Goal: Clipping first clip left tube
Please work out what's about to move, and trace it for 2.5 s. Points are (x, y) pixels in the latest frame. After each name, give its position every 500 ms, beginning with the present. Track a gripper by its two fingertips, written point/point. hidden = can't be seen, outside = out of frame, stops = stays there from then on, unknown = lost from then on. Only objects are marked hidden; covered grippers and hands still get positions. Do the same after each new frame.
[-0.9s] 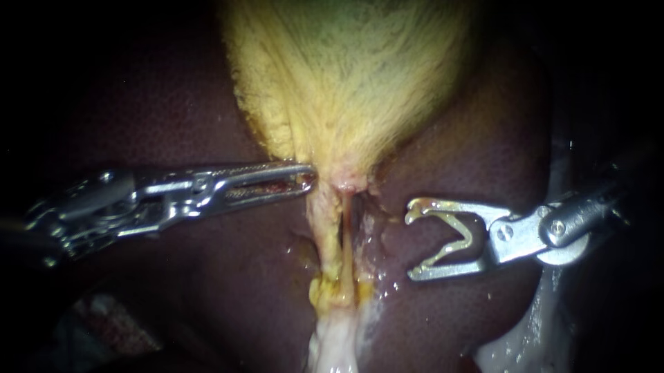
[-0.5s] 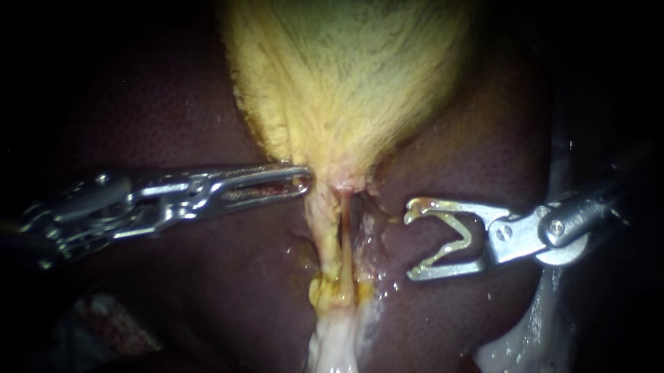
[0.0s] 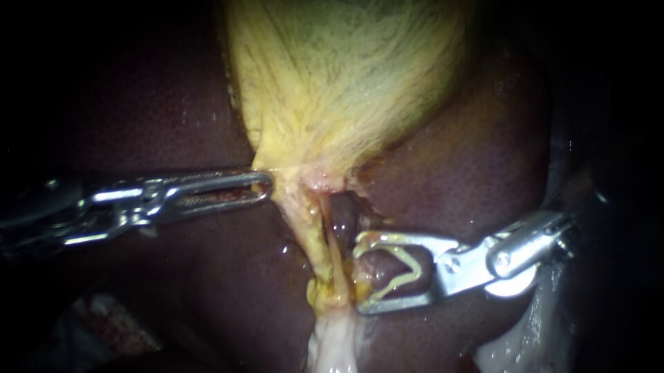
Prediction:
pale plastic clip: (389, 270) (340, 270) (344, 263) (342, 260) (326, 274) (313, 290)
right gripper: (358, 238)/(359, 310) (309, 242)/(309, 310) (316, 235)/(316, 300) (317, 233)/(317, 296) (303, 247)/(301, 308) (288, 266)/(292, 323)

